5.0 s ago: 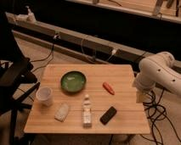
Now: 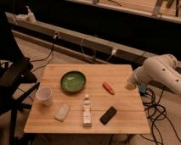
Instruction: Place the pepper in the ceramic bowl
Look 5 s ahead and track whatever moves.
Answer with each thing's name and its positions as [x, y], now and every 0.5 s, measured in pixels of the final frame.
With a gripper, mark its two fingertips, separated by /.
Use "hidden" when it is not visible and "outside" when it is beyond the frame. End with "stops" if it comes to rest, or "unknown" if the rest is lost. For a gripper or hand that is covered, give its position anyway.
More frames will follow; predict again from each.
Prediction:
robot's right gripper: [126, 90]/[130, 79] [121, 93]/[128, 78] [108, 93]/[116, 82] [111, 92]/[116, 84] [108, 94]/[114, 84] [106, 91]/[113, 79] [104, 90]/[112, 80] [106, 88]/[109, 84] [105, 89]/[109, 83] [104, 90]/[109, 84] [103, 89]/[107, 83]

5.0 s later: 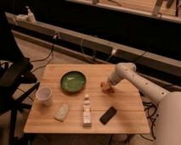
red pepper: [107, 87] [107, 87] [107, 87] [107, 87] [107, 87] [107, 87] [107, 87] [107, 87] [107, 87] [107, 87] [108, 82]
robot's right gripper: [103, 89]/[107, 83] [103, 88]/[106, 84] [105, 87]/[105, 85] [105, 86]/[105, 86] [104, 87]/[106, 85] [102, 90]/[107, 83] [102, 89]/[106, 84] [105, 86]/[105, 86] [105, 86]/[105, 86] [104, 85]/[104, 84] [104, 80]/[105, 80]

